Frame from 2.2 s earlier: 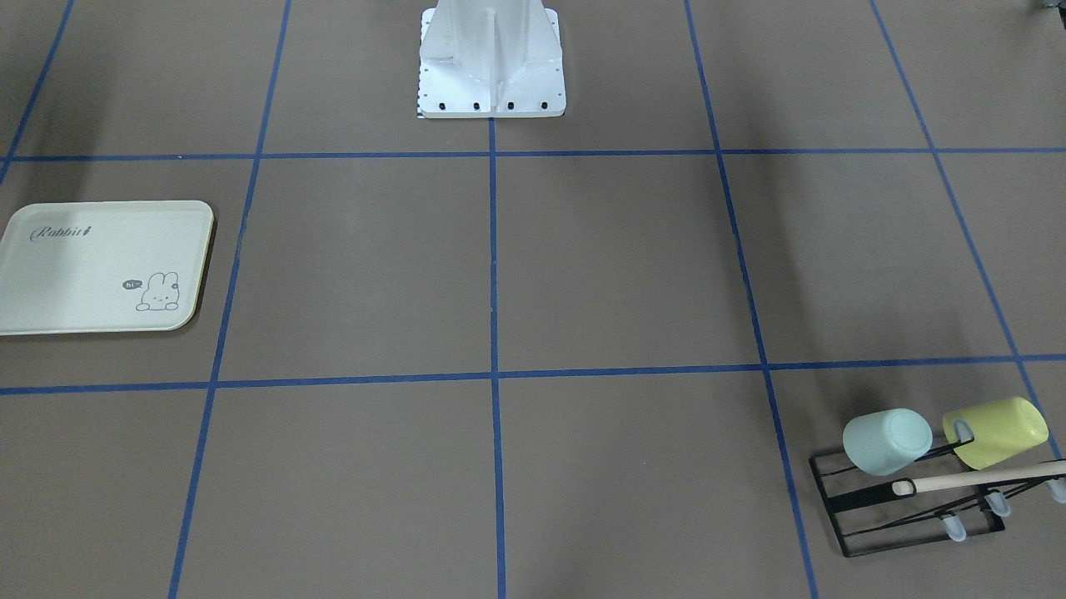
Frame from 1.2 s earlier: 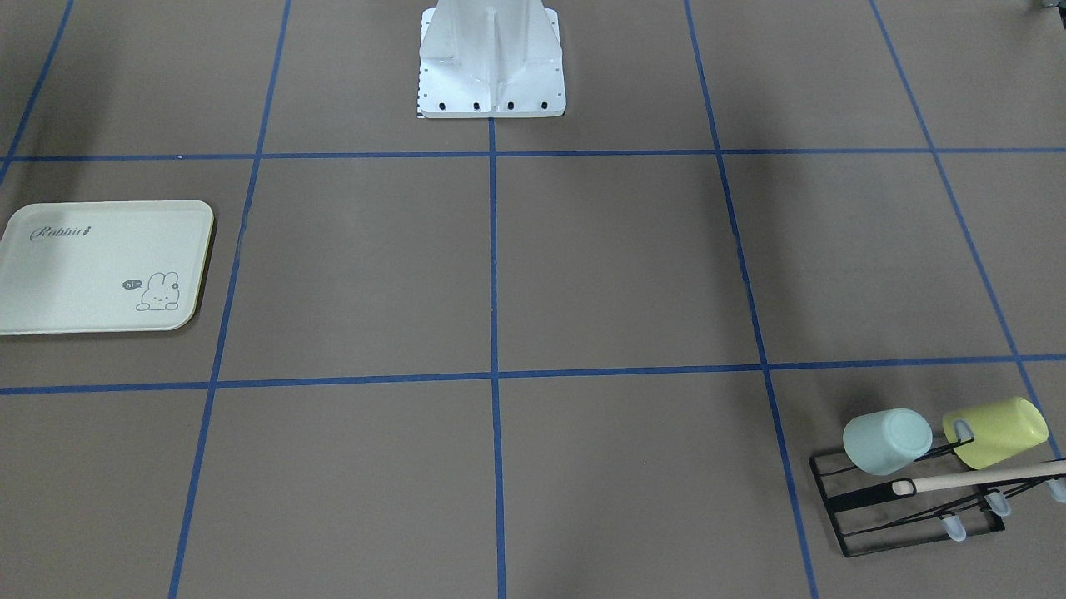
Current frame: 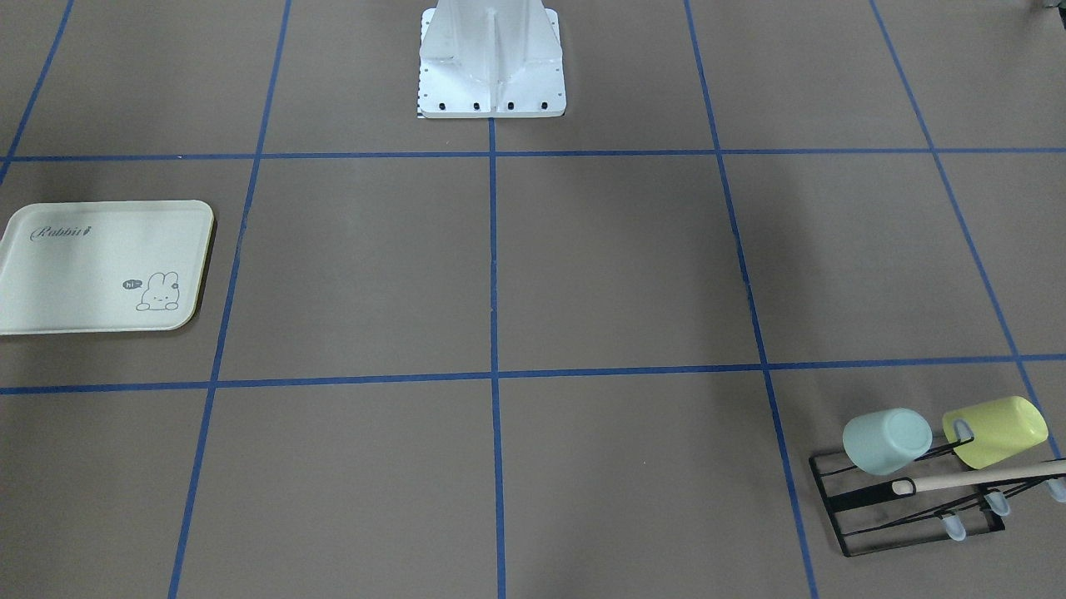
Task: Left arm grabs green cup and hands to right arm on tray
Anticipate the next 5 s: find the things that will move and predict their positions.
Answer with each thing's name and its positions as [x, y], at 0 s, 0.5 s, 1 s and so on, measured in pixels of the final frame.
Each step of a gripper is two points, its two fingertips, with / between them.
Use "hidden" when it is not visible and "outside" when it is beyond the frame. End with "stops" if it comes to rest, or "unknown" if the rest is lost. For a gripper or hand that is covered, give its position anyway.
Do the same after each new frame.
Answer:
pale green cup: [886, 441] [886, 441] [886, 441] [886, 441] [886, 441] [888, 442] [888, 440] [911, 399] [934, 359] [880, 306] [773, 245]
robot's left gripper: outside [984, 380]/[913, 349] [945, 415]/[872, 392] [936, 429]/[864, 411] [938, 440]/[867, 423] [929, 441]/[867, 426] [923, 438]/[872, 426] [951, 434]/[898, 421] [994, 378]/[935, 364] [962, 302]/[904, 291] [840, 265]/[792, 247]
robot's right gripper: outside [1, 266]/outside [48, 275]/outside [52, 275]/outside [53, 275]/outside [53, 275]/outside [54, 274]/outside [54, 274]/outside [55, 271]/outside [98, 262]/[23, 297] [161, 214]/[104, 264]

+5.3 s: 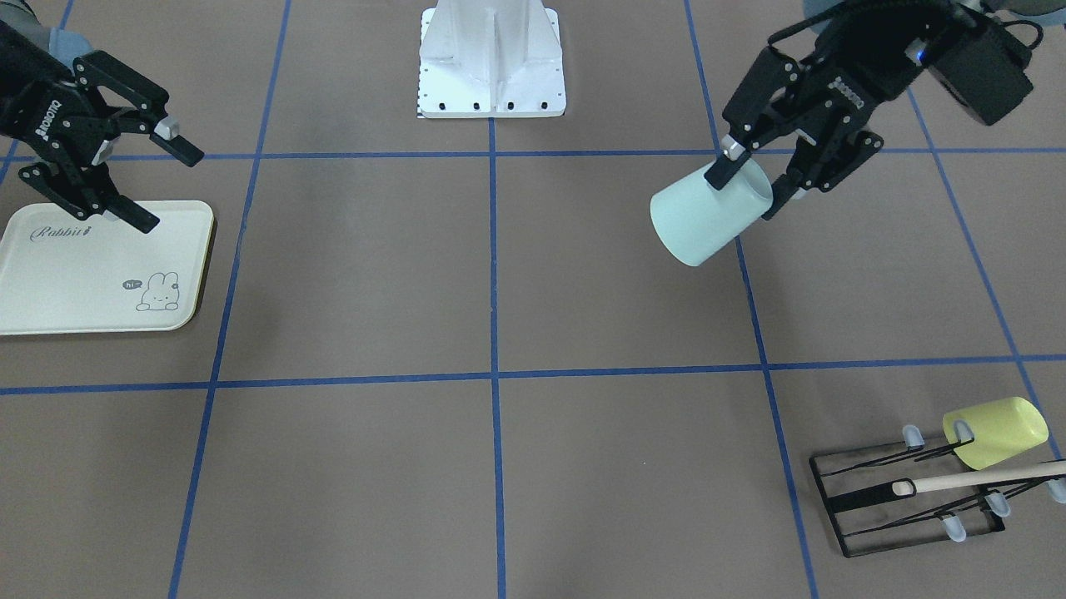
pale green cup: [711, 210] [614, 110] [523, 18] [488, 0] hidden hidden hidden hidden hidden hidden hidden
robot's left gripper: [758, 212]/[714, 186] [650, 108]/[615, 61] [569, 33]/outside outside outside outside outside outside outside outside outside
robot's right gripper: [198, 166]/[155, 228] [282, 45]/[273, 135] outside/[388, 32] outside outside outside outside outside outside outside outside

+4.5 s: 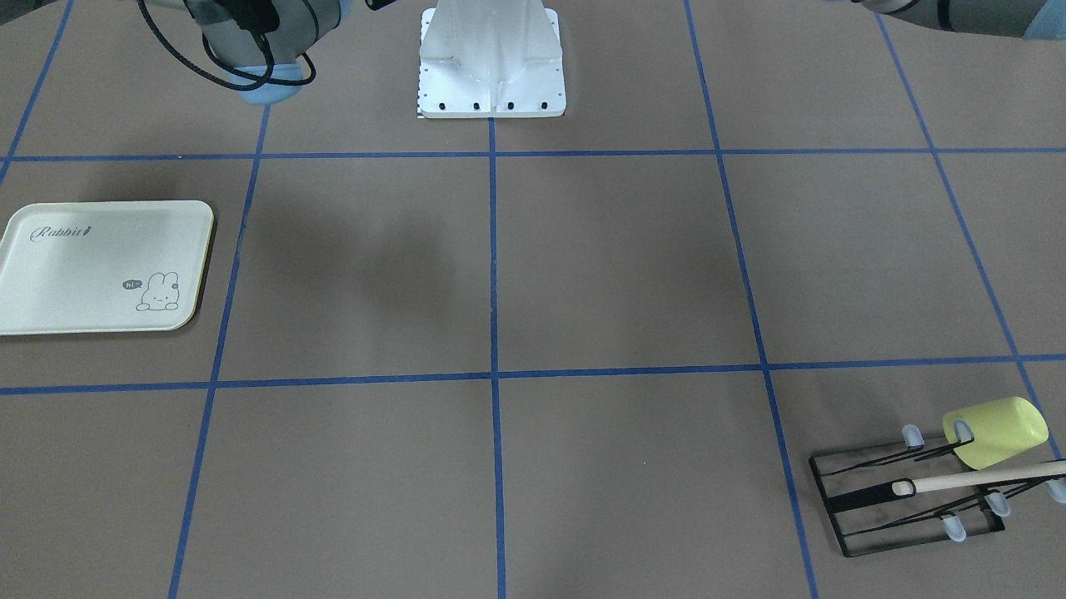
pale green cup: hidden hidden [441, 9] [417, 101] [373, 185] [249, 236] [146, 261] [88, 227] [37, 199] [27, 208] [17, 216]
robot's left gripper: outside outside outside [528, 25]/outside [558, 109]/[504, 52] [608, 173]/[544, 142] [712, 224]/[643, 211] [884, 223]/[807, 213] [1031, 203]/[947, 196] [1061, 187]/[986, 183] outside
robot's right gripper: outside outside outside [439, 23]/[439, 28] [386, 173]/[385, 176] [240, 250]/[238, 252] [174, 256]/[171, 256] [109, 227]/[105, 228] [63, 188]/[59, 189] [40, 183]/[35, 183] [29, 200]/[25, 200]

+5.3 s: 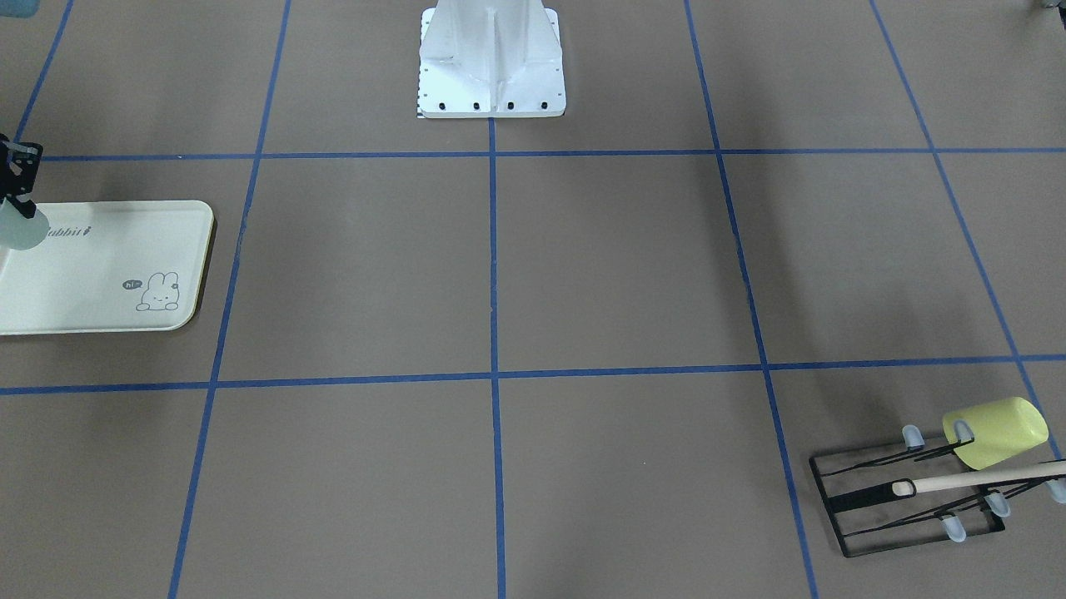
pale green cup: [12, 221] [43, 240] [72, 257] [88, 268] stops
robot's right gripper: [31, 216]/[27, 216] [68, 242]/[65, 242] [107, 260]/[104, 261] [136, 270]/[112, 274] [116, 258]/[45, 268] outside outside outside stops

